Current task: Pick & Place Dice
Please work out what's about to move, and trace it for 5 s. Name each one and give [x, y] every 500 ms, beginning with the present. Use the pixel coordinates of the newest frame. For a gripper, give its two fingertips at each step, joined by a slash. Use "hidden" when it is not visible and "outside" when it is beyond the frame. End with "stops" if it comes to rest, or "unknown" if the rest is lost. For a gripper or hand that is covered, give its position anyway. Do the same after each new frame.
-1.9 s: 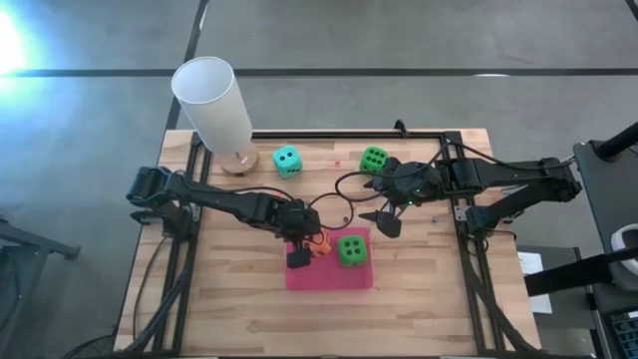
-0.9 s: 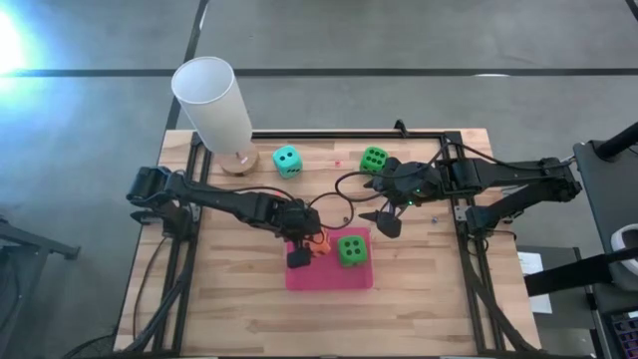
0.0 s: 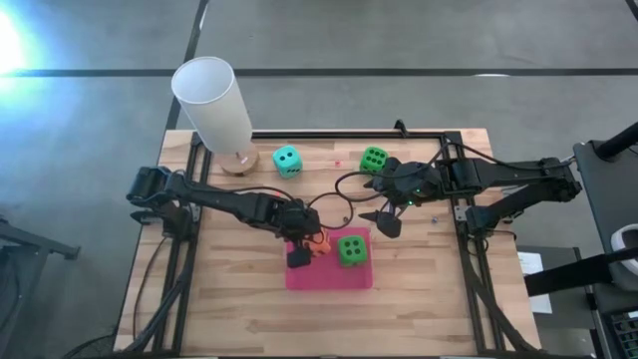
robot's right gripper: [360, 215]/[365, 187] [360, 215]/[365, 187] [360, 215]/[365, 187] [360, 215]/[365, 187] [358, 219]/[360, 190] [357, 239]/[354, 209] [349, 228]/[350, 197] [350, 229]/[350, 201] [351, 220]/[352, 203] [362, 204]/[363, 198] [358, 213]/[358, 211]

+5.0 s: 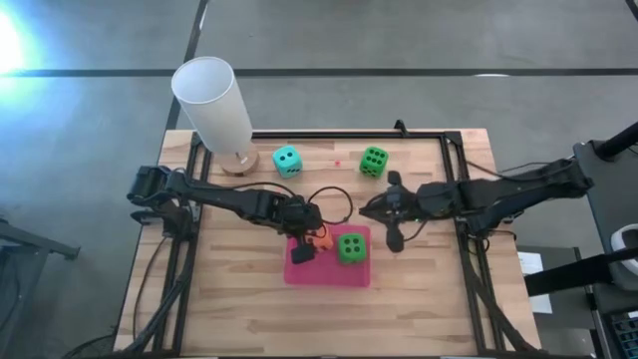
robot's left gripper: [310, 223]/[315, 248] [311, 224]/[315, 250] [313, 224]/[317, 249] [313, 224]/[317, 249] [315, 224]/[318, 249] [315, 224]/[319, 250] [317, 224]/[320, 249] [306, 219]/[309, 245] [292, 213]/[294, 238] [278, 202]/[284, 226] [275, 201]/[280, 225]
robot's right gripper: [358, 213]/[358, 211] [336, 227]/[337, 225] [321, 231]/[321, 230] [313, 236]/[313, 235] [316, 235]/[316, 234] [313, 235]/[313, 234] [316, 238]/[316, 236] [325, 230]/[325, 229] [347, 206]/[347, 205] [364, 181]/[364, 180] [368, 160]/[370, 157]

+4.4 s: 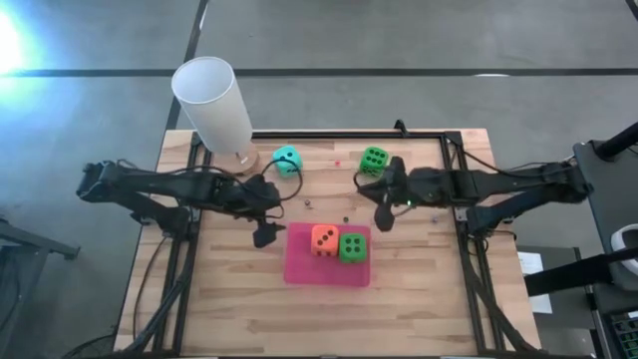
robot's left gripper: [280, 203]/[285, 226] [275, 201]/[280, 225] [272, 180]/[283, 202] [275, 175]/[288, 195] [275, 167]/[291, 181] [280, 157]/[297, 170] stops
robot's right gripper: [359, 188]/[359, 187] [370, 162]/[371, 160] [363, 156]/[371, 150] [370, 159]/[378, 153] [379, 153]/[386, 147] [379, 153]/[386, 147] [379, 153]/[386, 147] [379, 153]/[386, 147] [379, 153]/[386, 146] [375, 160]/[381, 152] [375, 162]/[382, 151]

